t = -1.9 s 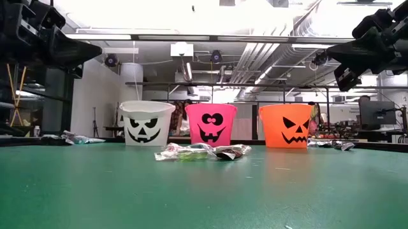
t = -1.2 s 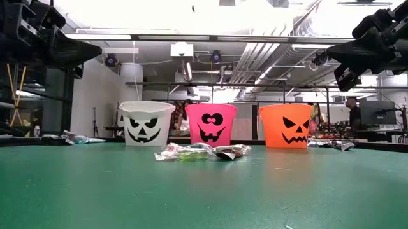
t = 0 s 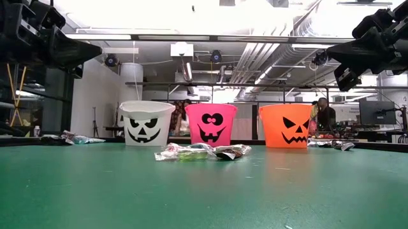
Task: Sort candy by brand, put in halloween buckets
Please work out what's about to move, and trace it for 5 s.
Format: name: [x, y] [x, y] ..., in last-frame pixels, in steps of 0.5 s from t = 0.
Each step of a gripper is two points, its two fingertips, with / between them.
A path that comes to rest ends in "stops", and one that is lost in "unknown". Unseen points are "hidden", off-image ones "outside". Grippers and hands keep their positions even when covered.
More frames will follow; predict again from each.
robot's right gripper: [328, 53]/[328, 53] [328, 53]/[328, 53] [328, 53]/[328, 53] [328, 53]/[328, 53] [328, 53]/[328, 53] [328, 53]/[328, 53] [328, 53]/[328, 53] [324, 41]/[324, 41] [321, 7]/[321, 7] [338, 56]/[348, 60] [345, 118]/[370, 117]

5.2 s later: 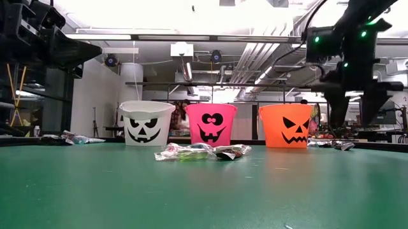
brown and silver wrapped candy: [344, 146] [344, 146] [340, 147] [277, 96] [223, 72] hidden hidden hidden hidden hidden hidden
brown and silver wrapped candy: [229, 153] [229, 153] [229, 153] [229, 153] [229, 153] [229, 153] [229, 153] [229, 153] [230, 153] [228, 125] [222, 73]
robot's left gripper: [101, 52]/[101, 52] [101, 52]/[101, 52] [101, 52]/[101, 52] [101, 52]/[101, 52] [101, 52]/[101, 52] [101, 52]/[101, 52] [101, 52]/[101, 52] [101, 52]/[101, 52] [101, 52]/[101, 52] [100, 36]/[100, 36] outside
robot's right gripper: [340, 128]/[365, 127] [337, 146]/[358, 141] [342, 153]/[346, 152] [313, 96]/[313, 97] [217, 71]/[218, 73] [202, 88]/[213, 97] [238, 53]/[247, 72] [233, 98]/[264, 114] [219, 145]/[254, 155] [242, 153]/[245, 154] [228, 66]/[228, 66]

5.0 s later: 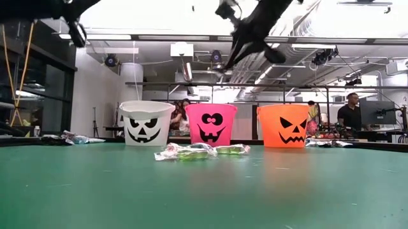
brown wrapped candy: hidden hidden hidden hidden hidden hidden hidden [257, 56] [222, 73] hidden hidden
robot's left gripper: outside outside outside [169, 23]/[172, 10] [161, 54]/[166, 38] [150, 80]/[155, 63] [154, 58]/[157, 39] [140, 9]/outside outside outside [135, 37]/[141, 26]
robot's right gripper: [227, 68]/[227, 68] [218, 89]/[218, 89] [217, 59]/[225, 72] [398, 20]/[400, 44] outside outside outside [295, 63]/[295, 63] [217, 68]/[217, 68] [217, 87]/[219, 89] [214, 62]/[224, 75]

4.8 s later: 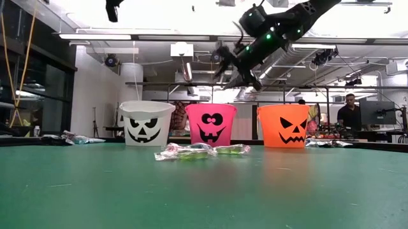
dark wrapped candy: [55, 140] [55, 140] [55, 140] [55, 140] [55, 140] [61, 130] [93, 90] [160, 55] [208, 59] hidden hidden
robot's left gripper: outside [78, 76]/[85, 75] [70, 115]/[69, 115] [61, 126]/[56, 127] [62, 136]/[57, 140] [54, 142]/[53, 142] [95, 92]/[95, 92] [166, 50]/[166, 50] [214, 77]/[216, 75] [201, 79]/[209, 72] [63, 52]/[61, 20]
robot's right gripper: [212, 78]/[222, 88] [219, 51]/[228, 65] [220, 58]/[229, 73] [220, 59]/[229, 74] [220, 60]/[230, 75] [218, 59]/[229, 74] [216, 15]/[220, 36] outside/[239, 4] outside/[239, 12] outside/[239, 13] [237, 3]/[241, 24]

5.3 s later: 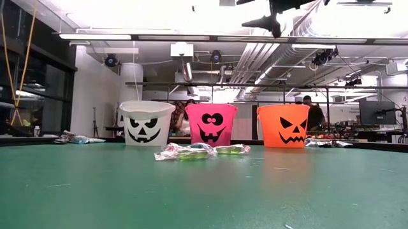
robot's left gripper: outside outside outside outside [196, 50]/[196, 50] [207, 85]/[208, 85] [200, 69]/[208, 64] [171, 22]/[176, 10] [154, 25]/[159, 12] [152, 25]/[157, 12] [151, 27]/[157, 15]
robot's right gripper: [237, 5]/[242, 25] [238, 13]/[244, 31] [240, 19]/[247, 36] [240, 19]/[247, 37] [238, 13]/[245, 32] outside/[238, 13] [243, 22]/[253, 37] [294, 98]/[311, 103] [308, 120]/[326, 122] [319, 114]/[339, 113] [316, 130]/[332, 138]

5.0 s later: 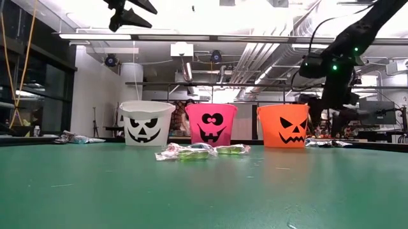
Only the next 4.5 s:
dark wrapped candy: [330, 144] [330, 144] [330, 144] [331, 145] [324, 112] hidden hidden hidden hidden hidden
robot's left gripper: [151, 27]/[157, 15] [149, 32]/[155, 21] [146, 35]/[152, 25] [146, 36]/[152, 26] [146, 35]/[152, 26] [146, 34]/[152, 26] [154, 36]/[160, 28] [145, 36]/[150, 28] [117, 63]/[126, 58] [88, 99]/[100, 100]
robot's right gripper: [316, 130]/[332, 138] [327, 135]/[343, 142] [324, 144]/[337, 151] [335, 149]/[336, 149] [326, 112]/[326, 112] [283, 65]/[283, 65] [223, 61]/[223, 61] [209, 81]/[212, 83] [204, 67]/[215, 78] [207, 69]/[219, 80]

